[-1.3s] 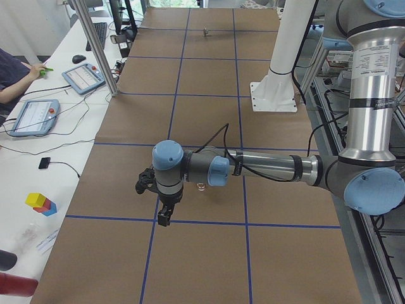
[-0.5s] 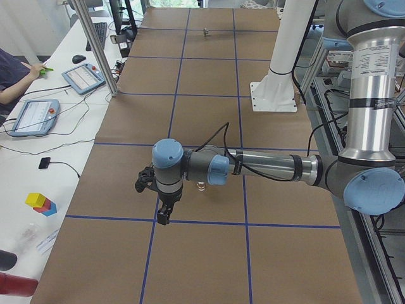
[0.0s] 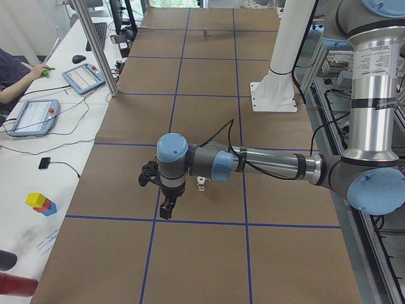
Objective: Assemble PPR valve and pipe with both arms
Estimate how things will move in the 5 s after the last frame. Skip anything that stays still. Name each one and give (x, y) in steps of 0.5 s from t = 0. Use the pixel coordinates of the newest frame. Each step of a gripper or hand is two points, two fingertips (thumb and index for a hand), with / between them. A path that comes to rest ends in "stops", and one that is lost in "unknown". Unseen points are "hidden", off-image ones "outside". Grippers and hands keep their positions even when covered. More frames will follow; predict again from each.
white and brass PPR valve: (202, 183) (202, 183) (202, 183) (202, 183) (202, 183) (202, 183) (202, 183) (202, 183) (202, 183) (202, 182) (200, 167)
robot's left gripper: (168, 216)/(179, 196) (169, 189)/(180, 172) (181, 179)/(188, 162) (194, 182)/(199, 165) (200, 185)/(204, 169) (201, 187)/(206, 171) (200, 190)/(204, 175) (199, 189)/(203, 175) (200, 189)/(203, 177) (200, 187)/(203, 179) (200, 179)/(203, 172)

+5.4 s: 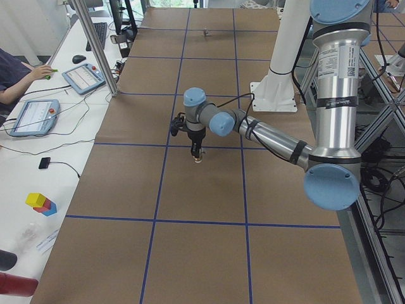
white and brass PPR valve: (198, 155) (198, 116) (195, 90) (190, 86) (190, 86) (191, 88) stops
robot's left gripper: (196, 155)/(198, 148) (195, 111)/(196, 106) (194, 85)/(194, 81) (189, 85)/(189, 81) (191, 88)/(191, 83) stops

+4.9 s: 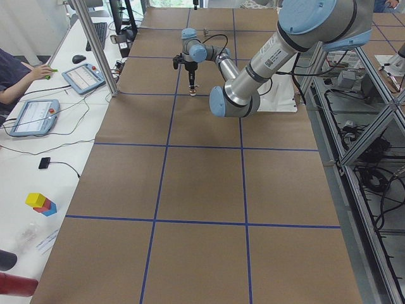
hand on the right: (49, 68)/(54, 71) (53, 63)/(57, 66) (56, 59)/(61, 62) (59, 55)/(64, 57) (61, 49)/(66, 51) stops
robot's left gripper: (193, 90)/(193, 85) (193, 90)/(193, 85) (193, 89)/(193, 81) (190, 80)/(191, 70) (185, 87)/(188, 76) (185, 89)/(188, 78) stops
robot's right gripper: (197, 12)/(199, 8) (198, 12)/(199, 8) (197, 12)/(199, 8) (197, 12)/(198, 8) (201, 15)/(201, 11) (208, 24)/(207, 20) (210, 29)/(208, 24) (209, 33)/(207, 28) (208, 35)/(206, 30) (208, 36)/(207, 32) (207, 36)/(206, 34)

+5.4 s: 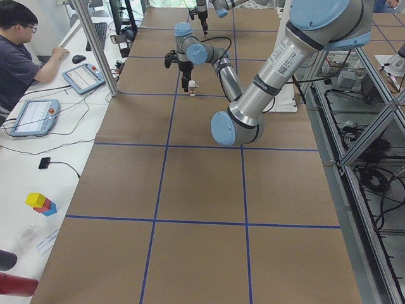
small metal pipe fitting: (206, 32) (204, 31) (203, 30) (193, 32) (182, 33) (183, 45) (185, 57) (187, 69) (188, 75) (189, 77) (190, 78)
robot's left gripper: (186, 92)/(189, 81) (188, 92)/(190, 81) (188, 92)/(191, 81) (185, 93)/(189, 82) (168, 110)/(175, 100) (163, 138)/(171, 127) (165, 144)/(174, 131) stops
robot's right gripper: (207, 37)/(206, 34) (207, 36)/(206, 34) (206, 35)/(205, 33) (194, 29)/(193, 27) (182, 35)/(183, 33) (182, 50)/(183, 48) (185, 63)/(186, 61) (187, 71)/(188, 69) (188, 77)/(189, 74) (190, 79)/(191, 76) (190, 79)/(191, 77)

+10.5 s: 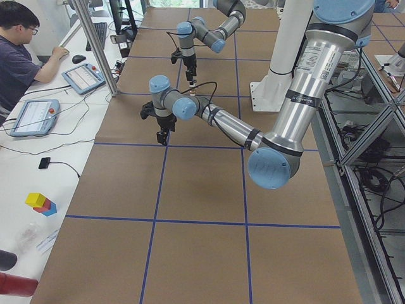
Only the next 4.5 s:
robot's left gripper: (165, 145)/(173, 132) (165, 145)/(173, 132) (164, 144)/(172, 131) (149, 160)/(160, 146) (135, 200)/(149, 183) (138, 212)/(152, 193) (147, 215)/(161, 195) (156, 223)/(168, 202) stops
robot's right gripper: (192, 85)/(195, 78) (192, 84)/(195, 77) (189, 67)/(193, 60) (189, 37)/(190, 30) (192, 13)/(191, 7) (198, 5)/(197, 0) (198, 6)/(198, 1) (202, 4)/outside stops

